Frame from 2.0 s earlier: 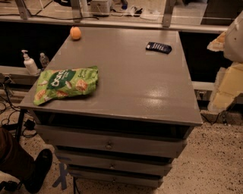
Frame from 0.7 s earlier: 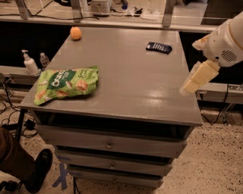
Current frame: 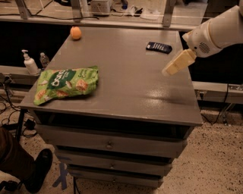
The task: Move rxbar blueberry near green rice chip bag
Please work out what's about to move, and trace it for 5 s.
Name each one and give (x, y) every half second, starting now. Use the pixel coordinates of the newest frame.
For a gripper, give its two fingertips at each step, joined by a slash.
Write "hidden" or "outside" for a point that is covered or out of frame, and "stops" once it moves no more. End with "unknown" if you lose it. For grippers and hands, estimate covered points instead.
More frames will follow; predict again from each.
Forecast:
robot gripper: (164, 73)/(183, 36) (164, 73)/(183, 36) (162, 68)/(183, 36) (159, 61)/(182, 36) (157, 59)/(180, 37) (155, 58)/(177, 38) (154, 56)/(175, 38) (154, 56)/(175, 39) (155, 56)/(173, 40) (155, 55)/(170, 42) (155, 55)/(167, 44)

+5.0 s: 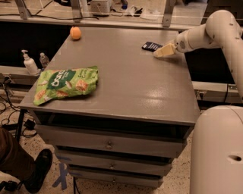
dark blue rxbar snack bar: (155, 48) (154, 46) (152, 43) (145, 48) (133, 59) (122, 69) (115, 77) (113, 80) (112, 81) stops
robot gripper: (155, 55)/(167, 44) (158, 50)/(162, 45) (156, 45)/(161, 40) (150, 50)/(155, 44) (139, 62)/(144, 54) (128, 73)/(133, 64) (121, 80)/(126, 70) (119, 83)/(123, 74) (118, 84)/(122, 74) (118, 92)/(129, 65) (126, 87)/(140, 57)

